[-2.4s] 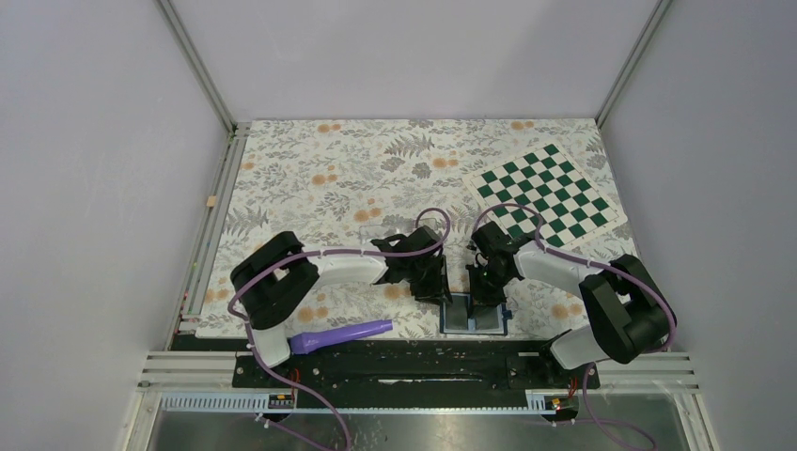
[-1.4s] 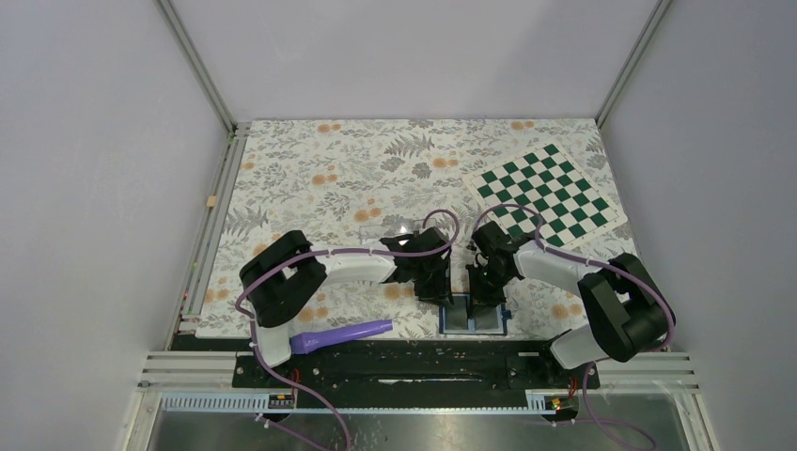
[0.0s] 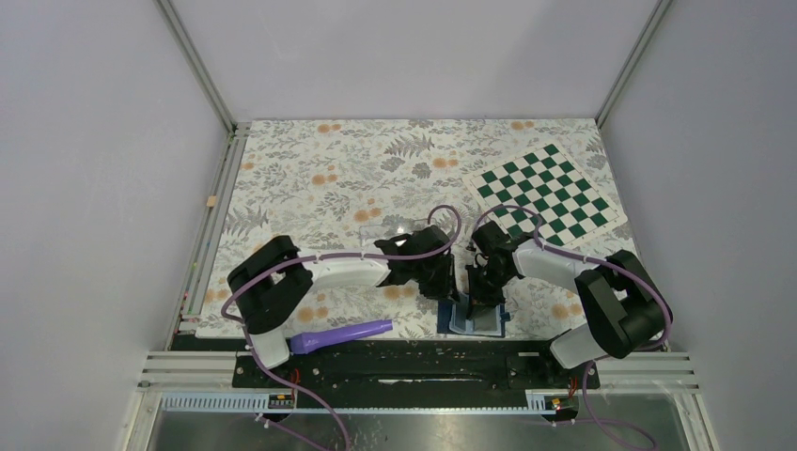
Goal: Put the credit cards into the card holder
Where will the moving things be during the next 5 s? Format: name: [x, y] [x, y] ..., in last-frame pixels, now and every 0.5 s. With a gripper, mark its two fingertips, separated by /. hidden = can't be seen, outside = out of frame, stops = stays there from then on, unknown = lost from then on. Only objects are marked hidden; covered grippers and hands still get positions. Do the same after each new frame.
robot's left gripper: [455, 301]/[459, 301] [455, 304]/[462, 304] [452, 300]/[464, 301] [444, 300]/[457, 303] [444, 302]/[458, 305] [442, 306]/[456, 310] [444, 308]/[456, 311] [441, 310]/[449, 312] [447, 305]/[450, 306] [450, 305]/[462, 307] [420, 295]/[437, 293]
robot's right gripper: [468, 317]/[468, 317] [468, 317]/[468, 317] [467, 316]/[467, 316] [467, 316]/[467, 316] [467, 317]/[467, 317] [466, 317]/[466, 317] [466, 317]/[466, 317] [466, 317]/[466, 317] [466, 318]/[466, 318] [465, 317]/[465, 317] [465, 295]/[474, 297]

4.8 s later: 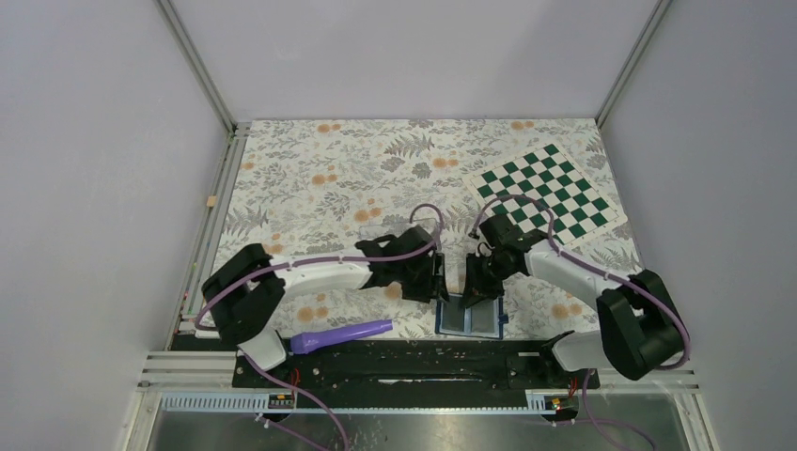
blue card holder: [470, 316] [470, 316] [470, 316] [476, 316] [473, 317] [460, 317] [452, 317] [450, 314] stops
robot's left gripper: [431, 300]/[448, 300] [426, 303]/[442, 300] [441, 304]/[456, 300] [453, 299]/[464, 295] [468, 303]/[478, 299] [460, 307]/[470, 304] [474, 307]/[478, 304] [473, 305]/[480, 304] [455, 281]/[467, 284] [439, 309]/[442, 310] [446, 307]/[447, 307]
robot's right gripper: [462, 304]/[465, 305] [479, 296]/[493, 300] [482, 308]/[497, 314] [475, 308]/[483, 311] [465, 306]/[467, 307] [443, 304]/[450, 308] [450, 292]/[463, 300] [464, 292]/[481, 300] [464, 293]/[481, 301] [461, 311]/[474, 321] [459, 308]/[465, 315]

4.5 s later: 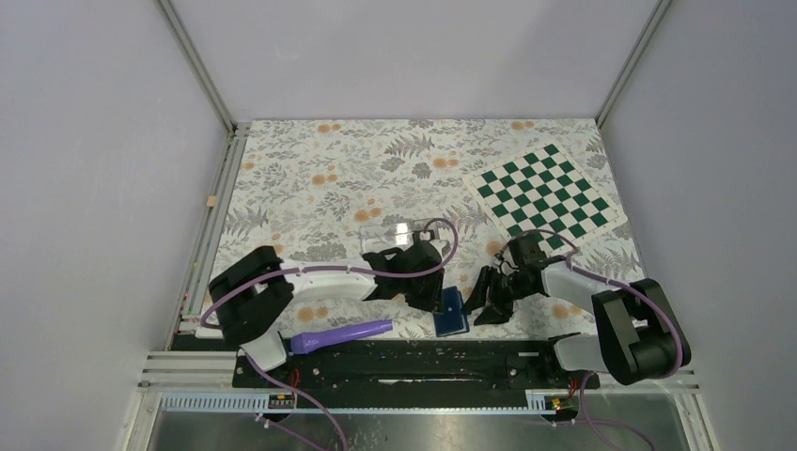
blue card holder: [451, 311] [451, 309] [451, 307] [453, 305] [453, 304] [454, 303] [445, 306] [444, 306] [449, 302] [450, 297] [448, 293]
robot's left gripper: [440, 309]/[442, 310] [446, 307]/[447, 307] [448, 306]/[449, 306] [451, 306]/[452, 306] [455, 308]/[456, 308] [457, 309]/[457, 309] [433, 317]/[448, 319] [420, 324]/[436, 322] [423, 304]/[436, 303] [416, 296]/[436, 296] [409, 313]/[428, 311]
robot's right gripper: [461, 311]/[474, 321] [459, 308]/[465, 315] [462, 303]/[465, 308] [461, 290]/[464, 295] [451, 278]/[453, 282] [452, 247]/[454, 251] [461, 265]/[466, 271] [461, 294]/[469, 299] [451, 300]/[461, 303] [452, 313]/[457, 317] [441, 300]/[445, 303]

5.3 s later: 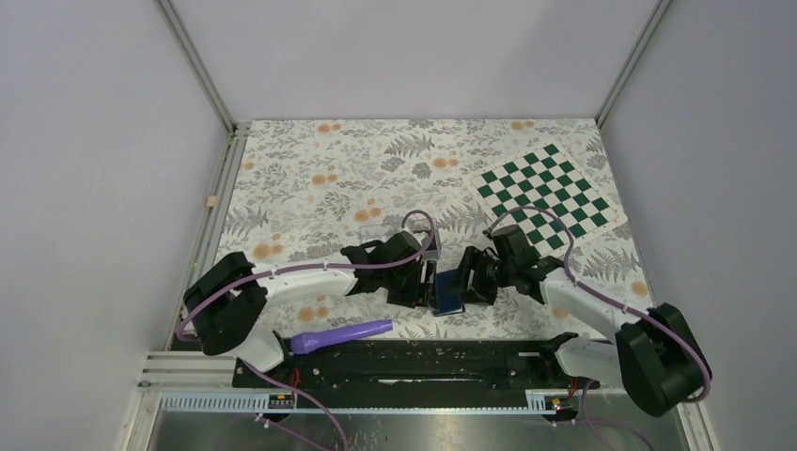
blue card holder: [448, 293] [445, 294] [446, 293] [446, 290] [448, 285] [454, 274] [459, 274] [465, 280] [465, 280] [463, 278] [457, 273]
robot's left gripper: [416, 305]/[437, 307] [418, 302]/[438, 302] [428, 296]/[437, 296] [430, 298]/[433, 297] [432, 299]/[435, 298] [436, 300]/[438, 300] [435, 299]/[440, 299] [409, 297]/[419, 296] [424, 286]/[440, 283] [440, 281]/[447, 279] [440, 282]/[442, 281]
robot's right gripper: [444, 290]/[459, 299] [461, 290]/[470, 297] [457, 286]/[460, 290] [455, 278]/[455, 279] [452, 270]/[452, 270] [452, 264]/[452, 264] [454, 279]/[454, 279] [462, 305]/[468, 311] [468, 283]/[486, 293] [470, 285]/[479, 290] [472, 289]/[472, 289]

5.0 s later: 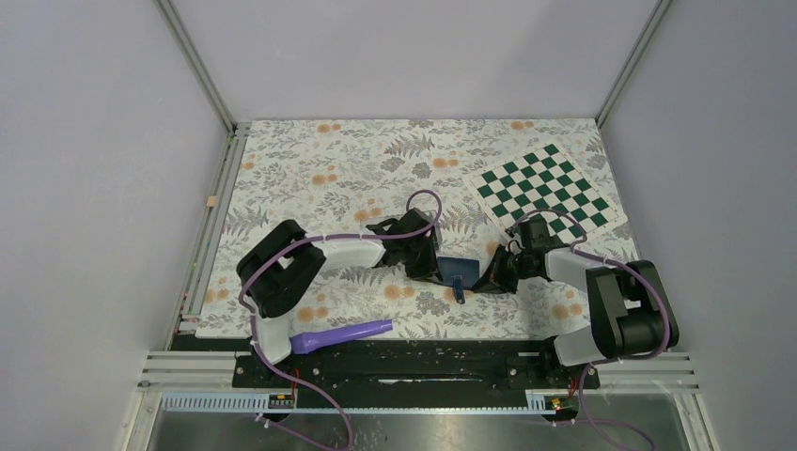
blue card holder: [457, 273] [451, 291] [442, 298] [439, 295] [443, 287] [443, 292] [447, 293] [469, 280] [488, 286] [496, 296] [483, 300]
robot's left gripper: [440, 282]/[442, 281] [430, 298]/[431, 298] [414, 310]/[428, 310] [422, 308]/[426, 307] [416, 286]/[422, 285] [422, 288]/[423, 287] [431, 290]/[431, 290] [411, 285]/[421, 284] [396, 284]/[408, 283] [388, 293]/[400, 292] [389, 295]/[401, 293]
robot's right gripper: [473, 289]/[473, 289] [470, 272]/[487, 280] [455, 283]/[469, 290] [449, 295]/[457, 300] [456, 290]/[472, 297] [446, 284]/[457, 291] [442, 290]/[445, 293] [463, 275]/[466, 276] [491, 282]/[495, 281] [485, 295]/[501, 288] [451, 305]/[478, 295]

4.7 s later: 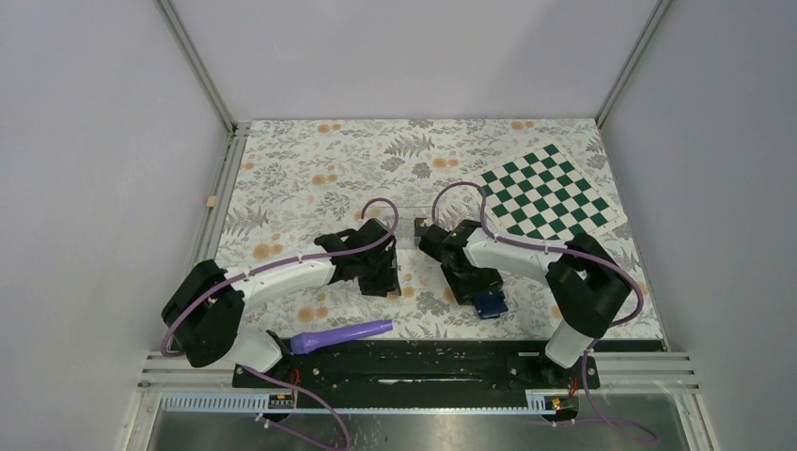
blue card holder: [488, 298] [480, 302] [471, 302] [458, 302] stops
robot's left gripper: [387, 294]/[399, 292] [400, 294]/[413, 292] [434, 294]/[445, 292] [434, 295]/[445, 292] [445, 297]/[454, 295] [459, 299]/[467, 297] [462, 298]/[464, 298] [460, 298]/[461, 297] stops
robot's right gripper: [474, 302]/[496, 291] [451, 293]/[481, 288] [473, 294]/[495, 302] [453, 306]/[474, 313] [457, 279]/[469, 286] [454, 285]/[459, 289] stops

